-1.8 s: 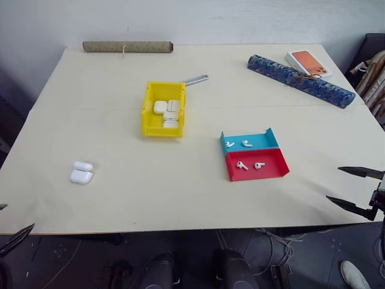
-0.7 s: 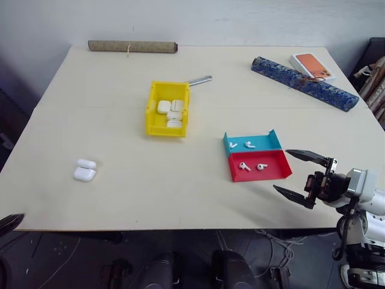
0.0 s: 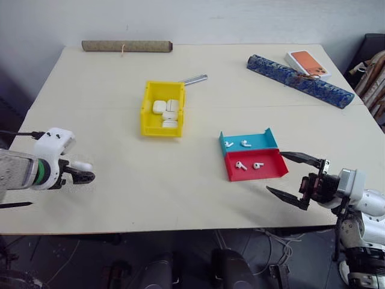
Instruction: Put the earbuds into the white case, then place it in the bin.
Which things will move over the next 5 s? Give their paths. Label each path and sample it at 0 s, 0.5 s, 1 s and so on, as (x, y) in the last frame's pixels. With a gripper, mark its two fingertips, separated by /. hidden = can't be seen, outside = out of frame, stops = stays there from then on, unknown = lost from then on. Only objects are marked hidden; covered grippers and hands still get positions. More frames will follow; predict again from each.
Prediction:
white earbud charging case: (82, 173) (85, 171) (84, 170) (94, 154) (150, 153) (189, 168) (194, 174) (192, 179) (188, 182) stops
left gripper: (71, 164)/(95, 176) (75, 166)/(96, 178) (79, 166)/(96, 176) (91, 153)/(106, 162) (148, 149)/(164, 172) (189, 158)/(204, 191) (194, 163)/(208, 196) (191, 169)/(205, 199) (187, 172)/(200, 202) (184, 172)/(197, 202) (185, 169)/(198, 200)
right gripper: (279, 153)/(266, 186) (279, 154)/(266, 187) (280, 154)/(266, 187) (283, 155)/(269, 187) (304, 162)/(291, 192) (309, 165)/(300, 194) (286, 162)/(283, 185) (254, 161)/(256, 172) (257, 161)/(258, 171) (257, 161)/(258, 171) (255, 156)/(256, 164)

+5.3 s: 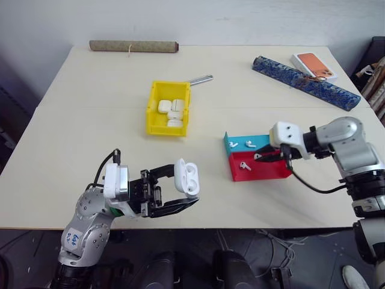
white earbud charging case: (187, 178) (192, 147) (192, 148) (191, 151) (192, 154) (191, 156) (186, 157) (181, 158) (177, 158) (176, 159) (175, 163)
white earbud: (259, 157) (228, 128) (211, 131) (205, 136) (201, 140) (197, 143) (192, 147) (186, 152) (181, 151) (179, 152) (178, 156)
left gripper: (186, 167)/(200, 198) (191, 139)/(205, 171) (192, 141)/(206, 172) (191, 144)/(205, 175) (192, 146)/(205, 177) (192, 147)/(205, 177) (186, 149)/(199, 178) (180, 151)/(194, 179) (177, 151)/(190, 177) (175, 152)/(189, 176) (174, 156)/(188, 180)
right gripper: (254, 152)/(254, 160) (222, 121)/(222, 133) (206, 122)/(205, 135) (200, 127)/(199, 141) (196, 131)/(195, 145) (202, 133)/(200, 148) (247, 131)/(237, 151) (292, 129)/(274, 154) (288, 141)/(276, 158) (258, 134)/(255, 146) (245, 137)/(246, 146)

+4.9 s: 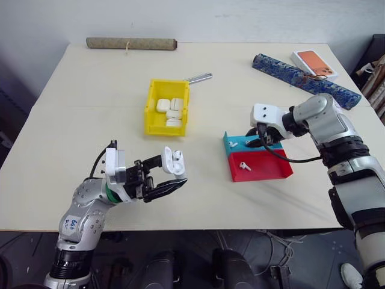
white earbud charging case: (174, 163) (176, 164) (177, 163) (178, 157) (179, 152) (188, 147) (195, 144) (195, 143) (193, 141) (195, 154) (195, 166)
white earbud: (177, 155) (180, 157) (180, 156) (182, 151) (183, 146) hidden hidden hidden (196, 135) (199, 151) (199, 163)
white earbud: (250, 144) (247, 144) (247, 140) (246, 115) (246, 91) (227, 102) (202, 130) (201, 138) (198, 145) (200, 158) (199, 170)
left gripper: (173, 156)/(188, 179) (175, 158)/(190, 182) (175, 156)/(190, 180) (177, 151)/(192, 175) (178, 146)/(193, 170) (187, 142)/(201, 164) (193, 139)/(208, 160) (193, 138)/(208, 159) (191, 137)/(206, 158) (193, 146)/(202, 167) (192, 156)/(199, 178)
right gripper: (245, 136)/(246, 145) (245, 139)/(245, 148) (244, 134)/(243, 143) (244, 109)/(242, 118) (244, 84)/(242, 93) (225, 95)/(223, 104) (198, 124)/(197, 134) (199, 131)/(199, 142) (215, 138)/(218, 153) (197, 143)/(198, 150) (187, 151)/(187, 154)

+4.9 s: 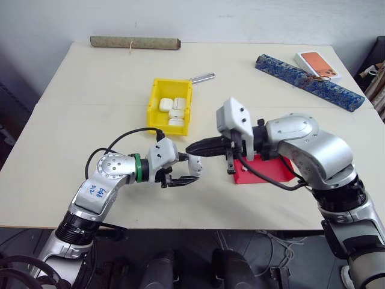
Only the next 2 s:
white earbud charging case: (195, 165) (196, 168) (189, 157) (176, 116) (170, 104)
left gripper: (192, 156)/(199, 178) (192, 158)/(199, 179) (186, 149)/(194, 170) (172, 111)/(184, 127) (161, 90)/(182, 104)
right gripper: (186, 148)/(186, 151) (191, 160)/(192, 164) (229, 146)/(228, 154) (279, 136)/(260, 154) (309, 130)/(280, 154)

